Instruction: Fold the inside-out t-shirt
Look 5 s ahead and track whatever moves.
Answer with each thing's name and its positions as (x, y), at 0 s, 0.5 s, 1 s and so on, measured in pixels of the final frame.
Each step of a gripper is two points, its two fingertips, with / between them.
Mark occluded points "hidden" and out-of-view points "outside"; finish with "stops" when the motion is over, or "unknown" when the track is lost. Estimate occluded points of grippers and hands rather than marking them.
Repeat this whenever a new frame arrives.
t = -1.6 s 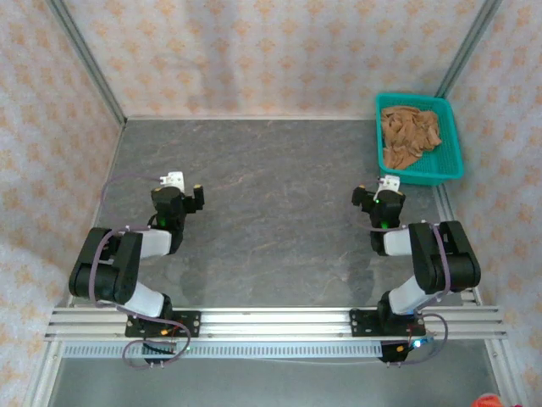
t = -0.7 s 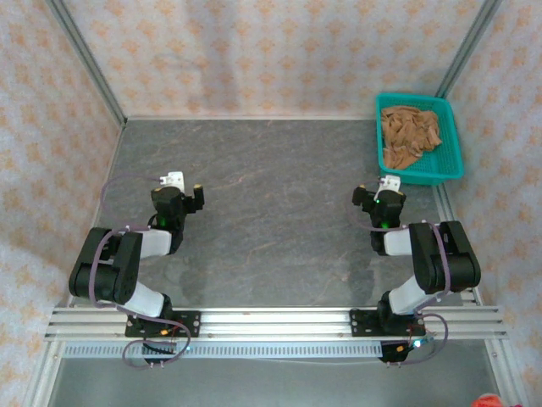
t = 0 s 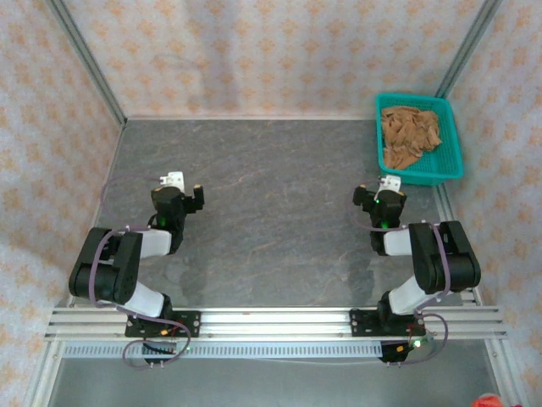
brown t-shirt: (407, 135) (407, 135) (407, 135) (407, 135) (406, 130) (401, 117) (357, 109) (261, 173) (263, 176) (263, 176) (258, 173)
robot's left gripper: (165, 188)/(195, 187) (155, 153)/(188, 147) (147, 186)/(175, 170) (153, 191)/(179, 174) (155, 194)/(180, 178) (153, 193)/(176, 175) (155, 189)/(177, 171) (165, 198)/(186, 182) (191, 219)/(206, 208) (223, 225)/(237, 217) (231, 211)/(232, 211)
robot's right gripper: (364, 186)/(392, 192) (408, 118)/(430, 143) (401, 128)/(410, 146) (398, 136)/(398, 136) (402, 121)/(402, 121) (415, 63)/(416, 63) (347, 34)/(347, 34) (299, 121)/(306, 125) (297, 167)/(313, 174) (285, 188)/(300, 193) (297, 193)/(298, 193)

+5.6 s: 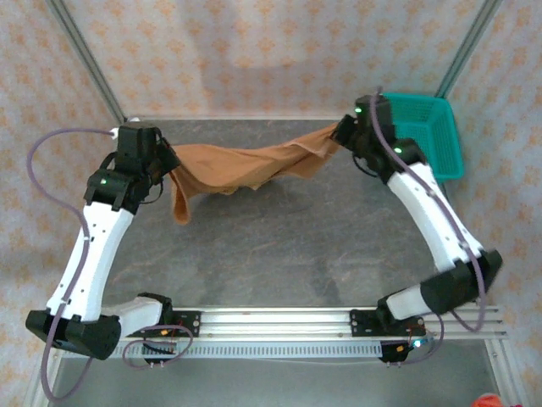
brown t-shirt: (244, 167) (260, 169) (271, 129) (264, 148) (256, 184) (252, 195) (251, 195) (249, 195) (248, 195) (247, 193) (249, 191)
robot's left gripper: (165, 154)/(165, 153) (149, 139)/(149, 139) (157, 64)/(158, 63) (162, 153)/(162, 153) (165, 229)/(174, 222) (169, 213)/(183, 206) (184, 207)/(184, 207) (180, 201)/(191, 197) (178, 213)/(189, 208) (185, 203)/(186, 203) (179, 196)/(179, 196)
robot's right gripper: (340, 129)/(340, 129) (369, 114)/(369, 114) (371, 43)/(371, 43) (348, 133)/(348, 133) (341, 226)/(343, 227) (335, 203)/(345, 210) (320, 218)/(330, 224) (307, 199)/(317, 204) (307, 199)/(317, 204) (306, 196)/(315, 202) (311, 196)/(320, 201)

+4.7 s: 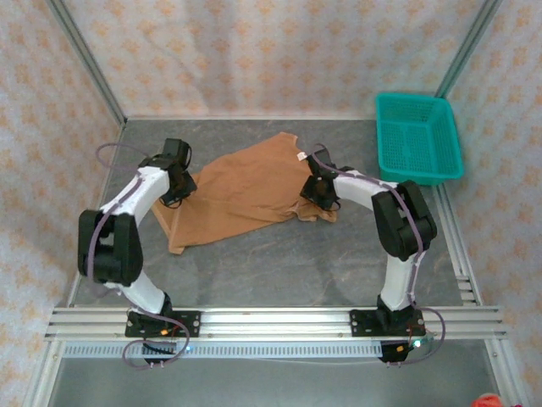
brown t-shirt: (246, 192) (251, 190) (248, 195) (246, 200) (240, 194) (248, 204) (262, 208) (275, 208) (278, 209) stops
robot's left gripper: (180, 195)/(181, 194) (194, 227)/(194, 227) (176, 231)/(194, 223) (190, 202)/(206, 196) (180, 197)/(191, 191) (205, 229)/(218, 224) (197, 206)/(210, 200) (205, 234)/(218, 229) (201, 180)/(211, 175) (225, 163)/(229, 160) (233, 150)/(234, 150)
robot's right gripper: (307, 195)/(316, 200) (314, 198)/(323, 203) (313, 197)/(322, 203) (314, 205)/(324, 211) (313, 159)/(322, 165) (306, 173)/(318, 177) (279, 202)/(288, 209) (316, 201)/(325, 208) (295, 190)/(305, 194) (295, 201)/(304, 205) (299, 212)/(306, 215)

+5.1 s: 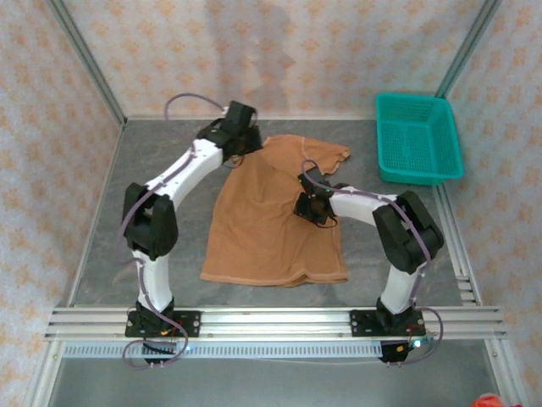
brown t-shirt: (279, 213) (285, 221) (285, 221) (285, 221) (285, 221) (278, 211) (271, 206) (276, 212) (276, 211) (274, 207) (268, 197)
robot's left gripper: (251, 143)/(252, 142) (266, 171)/(280, 171) (245, 168)/(250, 166) (256, 175)/(261, 172) (260, 175)/(261, 175) (206, 129)/(207, 129) (145, 157)/(146, 157) (160, 148)/(172, 149) (215, 173)/(224, 172) (220, 154)/(226, 152) (214, 134)/(221, 130)
robot's right gripper: (300, 213)/(308, 216) (305, 213)/(312, 217) (305, 213)/(312, 216) (305, 213)/(311, 216) (304, 212)/(311, 215) (307, 213)/(313, 217) (307, 211)/(314, 215) (305, 192)/(317, 197) (308, 164)/(317, 170) (307, 171)/(317, 176) (291, 225)/(302, 228)

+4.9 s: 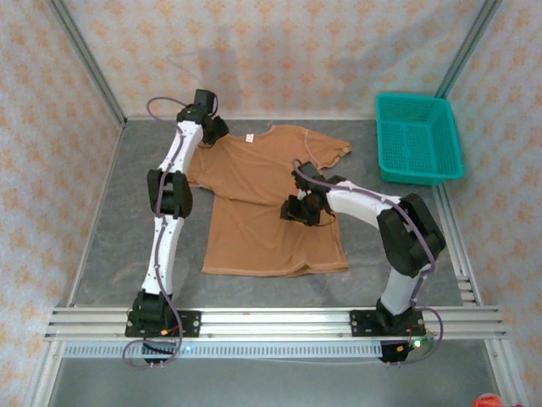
brown t-shirt: (268, 197) (268, 197) (267, 191) (266, 187) stops
robot's left gripper: (217, 136)/(223, 132) (232, 181)/(240, 180) (225, 227)/(231, 226) (224, 211)/(230, 210) (223, 209)/(230, 208) (221, 211)/(227, 210) (254, 216)/(265, 221) (276, 220)/(289, 231) (283, 208)/(296, 221) (267, 219)/(284, 240) (281, 209)/(298, 229)
robot's right gripper: (285, 217)/(296, 220) (302, 227)/(313, 230) (313, 215)/(323, 219) (317, 202)/(328, 205) (304, 223)/(315, 224) (311, 226)/(311, 226) (309, 207)/(309, 207) (311, 206)/(311, 206) (318, 200)/(318, 200) (309, 198)/(310, 198) (307, 197)/(307, 197)

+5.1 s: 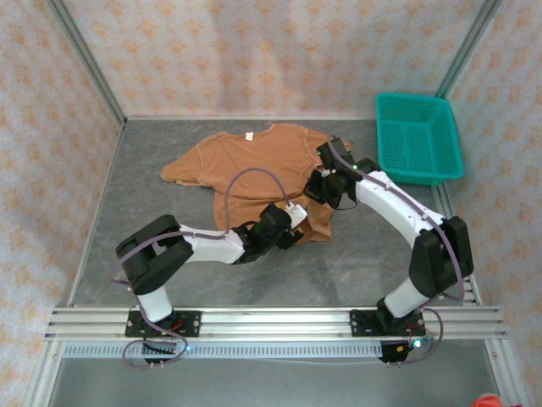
brown t-shirt: (263, 183) (264, 179) (267, 176) (267, 174) (267, 172) (265, 172) (249, 178) (261, 175) (273, 171) (283, 168) (290, 166)
robot's left gripper: (281, 208)/(297, 226) (254, 191)/(257, 193) (270, 175)/(271, 175) (281, 187)/(281, 187) (280, 182)/(281, 183) (288, 160)/(289, 160) (291, 155)/(292, 155) (227, 156)/(227, 156) (202, 180)/(203, 179) (202, 168)/(203, 167) (221, 171)/(242, 166)
robot's right gripper: (309, 196)/(309, 196) (329, 191)/(329, 191) (330, 164)/(330, 164) (336, 192)/(339, 194) (279, 204)/(279, 204) (254, 148)/(266, 159) (249, 165)/(254, 170) (270, 167)/(271, 167) (274, 159)/(274, 159) (322, 99)/(322, 99) (285, 147)/(285, 147)

